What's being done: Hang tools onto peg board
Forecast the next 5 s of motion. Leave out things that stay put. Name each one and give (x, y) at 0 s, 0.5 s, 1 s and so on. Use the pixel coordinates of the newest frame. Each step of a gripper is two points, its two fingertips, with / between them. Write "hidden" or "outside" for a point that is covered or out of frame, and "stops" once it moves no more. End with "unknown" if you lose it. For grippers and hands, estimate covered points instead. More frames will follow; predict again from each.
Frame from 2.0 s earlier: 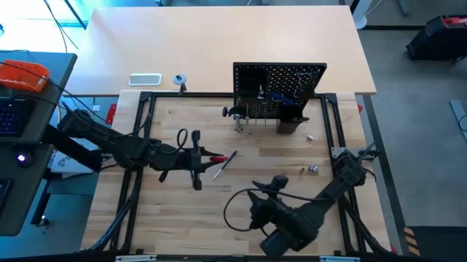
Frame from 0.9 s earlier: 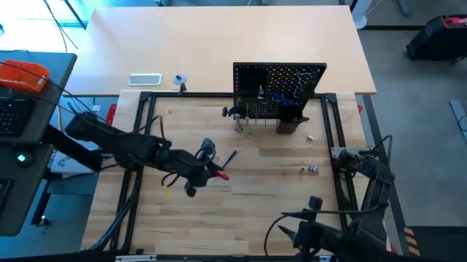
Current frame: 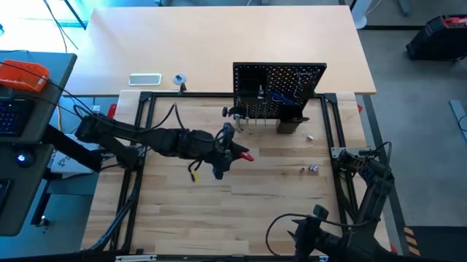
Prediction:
red-handled pliers: (243, 155) (241, 163) (239, 169) (238, 172) (238, 172) (246, 172) (258, 170) (281, 168) (301, 166) (326, 151) (326, 150)
robot's left gripper: (249, 152)/(248, 154) (246, 162)/(245, 164) (244, 167)/(243, 169) (244, 171)/(243, 172) (244, 172)/(242, 174) (245, 168)/(242, 173) (238, 150)/(233, 162) (204, 144)/(199, 158) (198, 146)/(195, 159) (202, 145)/(199, 159) (202, 144)/(199, 158)
robot's right gripper: (289, 230)/(293, 221) (268, 211)/(273, 201) (246, 194)/(250, 185) (240, 181)/(244, 172) (240, 175)/(242, 171) (245, 171)/(246, 169) (259, 172)/(261, 170) (278, 167)/(280, 165) (300, 166)/(300, 163) (327, 151)/(327, 147) (332, 157)/(331, 154)

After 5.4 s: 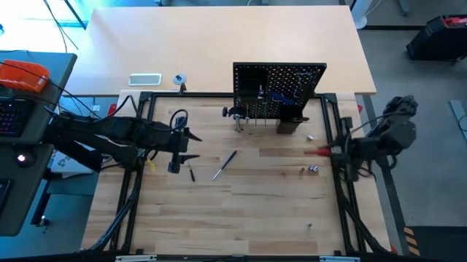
red-handled pliers: (321, 152) (305, 130) (304, 116) (303, 102) (301, 96) (302, 92) (301, 89) (301, 90) (301, 93) stops
robot's right gripper: (319, 154)/(318, 152) (303, 129)/(304, 127) (302, 117)/(304, 114) (302, 103)/(303, 101) (298, 96)/(299, 94) (302, 92)/(304, 90) (299, 90)/(301, 88) (300, 92)/(302, 90) (301, 95)/(303, 93) (300, 97)/(303, 94) (299, 99)/(305, 93)

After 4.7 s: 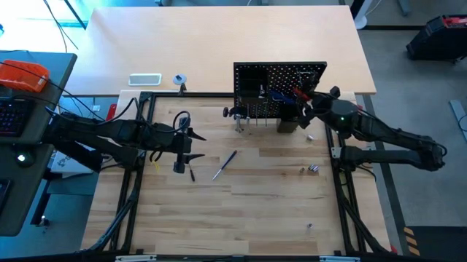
blue-handled screwdriver: (225, 165) (225, 165) (225, 165) (225, 165) (225, 165) (225, 165) (228, 166) (231, 173) (235, 174) (239, 173) (240, 173)
robot's left gripper: (206, 140)/(205, 153) (206, 140)/(204, 154) (205, 142)/(203, 156) (206, 153)/(204, 166) (217, 156)/(217, 168) (227, 159)/(230, 169) (229, 162)/(231, 167) (231, 176)/(231, 177) (242, 172)/(242, 173) (245, 175)/(245, 176) (246, 174)/(245, 175)
robot's right gripper: (299, 97)/(304, 93) (299, 101)/(305, 95) (295, 113)/(299, 105) (291, 142)/(291, 133) (277, 167)/(277, 159) (271, 181)/(271, 173) (268, 188)/(269, 181) (269, 186)/(271, 179) (263, 188)/(265, 180) (257, 183)/(259, 174) (252, 182)/(252, 172)

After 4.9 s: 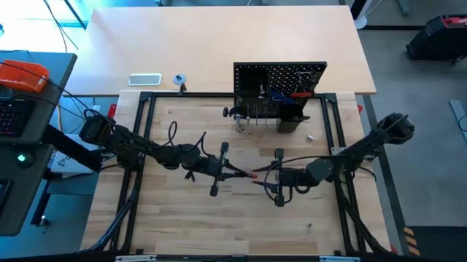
blue-handled screwdriver: (239, 173) (240, 172) (241, 171) (255, 162) (284, 143) hidden hidden hidden hidden hidden hidden
robot's left gripper: (245, 175)/(245, 176) (246, 172)/(246, 173) (246, 171)/(246, 172) (247, 165)/(247, 169) (244, 152)/(243, 162) (240, 154)/(239, 164) (239, 156)/(238, 165) (239, 157)/(238, 166) (238, 158)/(237, 167) (238, 158)/(237, 168) (229, 163)/(228, 172)
robot's right gripper: (252, 182)/(252, 172) (250, 179)/(250, 171) (242, 175)/(242, 171) (248, 164)/(248, 162) (275, 138)/(276, 136) (280, 121)/(281, 118) (279, 116)/(280, 114) (279, 113)/(280, 111) (280, 111)/(281, 109) (283, 111)/(284, 109) (278, 122)/(279, 120)

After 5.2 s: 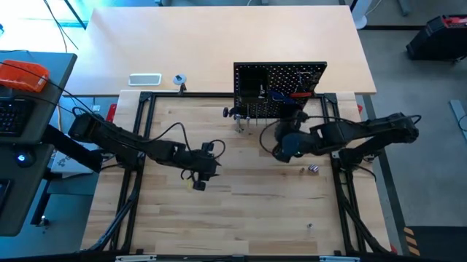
small black screwdriver: (191, 172) hidden hidden hidden hidden hidden (220, 171) (223, 168) (225, 170) (227, 172) (231, 166)
robot's left gripper: (221, 166)/(219, 174) (198, 171)/(195, 179) (194, 170)/(190, 177) (193, 172)/(189, 178) (193, 175)/(193, 176) (211, 176)/(210, 176) (228, 171)/(228, 171) stops
robot's right gripper: (275, 131)/(276, 129) (275, 159)/(275, 156) (279, 175)/(280, 168) (283, 184)/(284, 177) (282, 186)/(283, 179) (278, 191)/(278, 184) (264, 189)/(265, 181) (245, 175)/(247, 167) (236, 175)/(236, 167) (227, 171)/(227, 164) (225, 170)/(225, 165)

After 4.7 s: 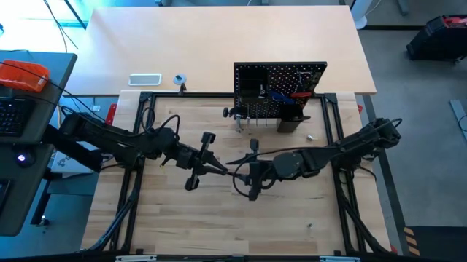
small black screwdriver: (228, 173) (234, 161) (240, 148) (246, 135) hidden hidden hidden hidden hidden (251, 82) (251, 82)
robot's left gripper: (226, 172)/(226, 173) (228, 173)/(228, 174) (230, 165)/(229, 171) (226, 156)/(223, 167) (234, 176)/(230, 186) (235, 177)/(231, 187) (235, 178)/(231, 187) (235, 178)/(231, 187) (235, 177)/(231, 187) (234, 178)/(230, 187) (237, 183)/(233, 192)
robot's right gripper: (226, 171)/(226, 164) (222, 170)/(222, 168) (226, 165)/(226, 165) (243, 134)/(243, 134) (246, 74)/(246, 74) (247, 77)/(247, 77) (250, 80)/(250, 80) (251, 82)/(253, 79) (254, 81)/(258, 75) (281, 130)/(282, 124) (290, 179)/(292, 173)

